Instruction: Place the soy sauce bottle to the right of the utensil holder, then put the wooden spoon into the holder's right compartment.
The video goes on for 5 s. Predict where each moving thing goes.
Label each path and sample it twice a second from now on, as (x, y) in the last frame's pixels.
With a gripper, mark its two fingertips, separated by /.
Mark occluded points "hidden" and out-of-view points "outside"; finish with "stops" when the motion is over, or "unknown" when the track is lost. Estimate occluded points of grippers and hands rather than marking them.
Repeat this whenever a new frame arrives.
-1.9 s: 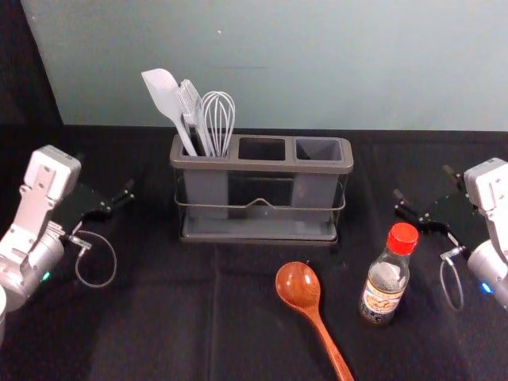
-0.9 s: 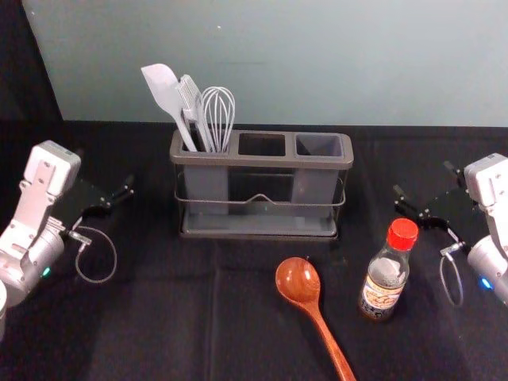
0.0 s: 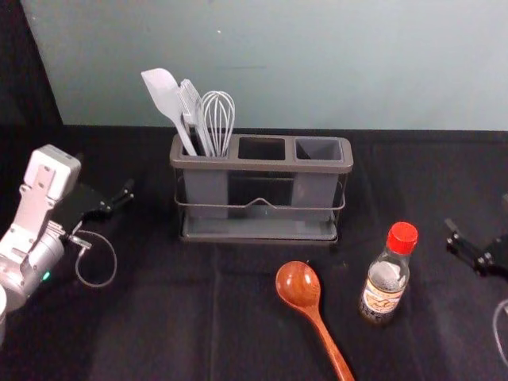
soy sauce bottle with red cap: (387, 274) (387, 274) (387, 274) (387, 274) (387, 274) (388, 272) (396, 263) (407, 228) (400, 209) (388, 196) (375, 183)
robot's right gripper: (449, 226)/(504, 201) (444, 256)/(496, 227) (402, 263)/(447, 229) (371, 244)/(415, 213) (360, 240)/(404, 211) (371, 238)/(397, 219) (383, 225)/(400, 213) (397, 189)/(415, 178) (389, 160)/(406, 150) (374, 155)/(389, 144) (365, 147)/(380, 137)

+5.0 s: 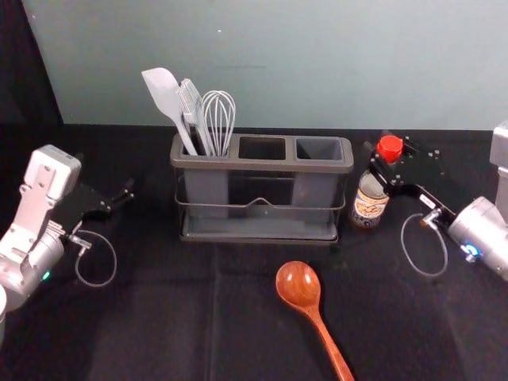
robot's right gripper: (365, 147)/(380, 137) (359, 149)/(379, 137) (367, 144)/(410, 119) (369, 172)/(416, 143) (329, 259)/(369, 220) (300, 293)/(337, 255) (299, 293)/(336, 255) (299, 300)/(337, 265) (298, 319)/(338, 285) (283, 310)/(325, 282) (278, 300)/(320, 274)

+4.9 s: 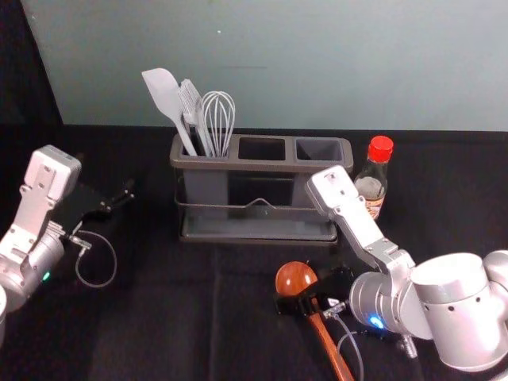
wooden spoon: (312, 314) (312, 314) (312, 314) (312, 314) (312, 313) (335, 319) (355, 281) (375, 244) (379, 244) (381, 209) (372, 133)
robot's right gripper: (278, 301)/(320, 275) (274, 298)/(316, 272) (273, 301)/(315, 275) (274, 302)/(315, 275) (277, 299)/(312, 276) (296, 307)/(329, 277) (323, 270)/(356, 235) (334, 218)/(376, 181) (339, 216)/(382, 180) (342, 199)/(388, 162) (341, 102)/(394, 62)

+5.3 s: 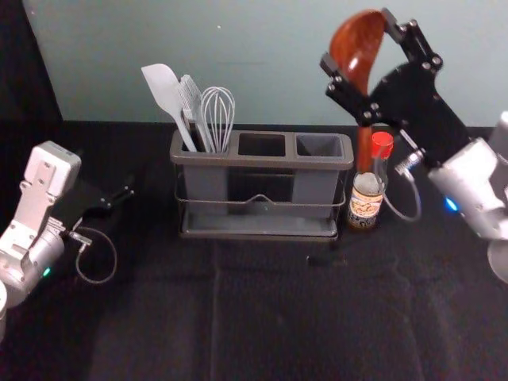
wooden spoon: (360, 79) (326, 53) (314, 68) (310, 106) (308, 124) (306, 141) (306, 148) stops
robot's right gripper: (323, 62)/(374, 21) (290, 39)/(337, 1) (282, 49)/(327, 14) (278, 85)/(321, 51) (282, 114)/(323, 82) (284, 110)/(335, 74) (316, 119)/(374, 84) (390, 144)/(457, 116) (435, 182)/(497, 162) (421, 196)/(471, 173) (409, 175)/(455, 151)

